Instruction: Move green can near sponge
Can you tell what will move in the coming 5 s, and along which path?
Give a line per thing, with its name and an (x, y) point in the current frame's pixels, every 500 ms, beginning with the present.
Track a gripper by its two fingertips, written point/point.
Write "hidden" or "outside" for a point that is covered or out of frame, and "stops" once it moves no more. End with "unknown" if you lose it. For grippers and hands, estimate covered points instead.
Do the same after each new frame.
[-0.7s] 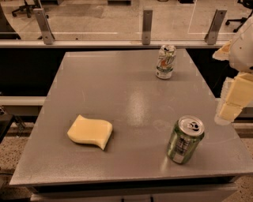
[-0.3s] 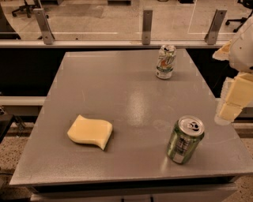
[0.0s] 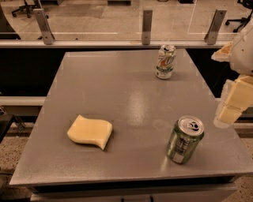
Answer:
green soda can: (185, 140) (185, 140) (185, 140) (185, 140) (185, 140) (182, 135) (169, 125) (152, 117) (137, 114) (131, 117) (128, 119)
robot gripper: (212, 58)/(217, 124) (201, 68)/(210, 138) (192, 79)/(203, 151) (183, 90)/(196, 160) (177, 101)/(189, 161) (174, 114)/(180, 145) (162, 106)/(166, 134) (145, 98)/(148, 125) (130, 96)/(134, 122) (124, 98)/(127, 125) (121, 101)/(125, 128)

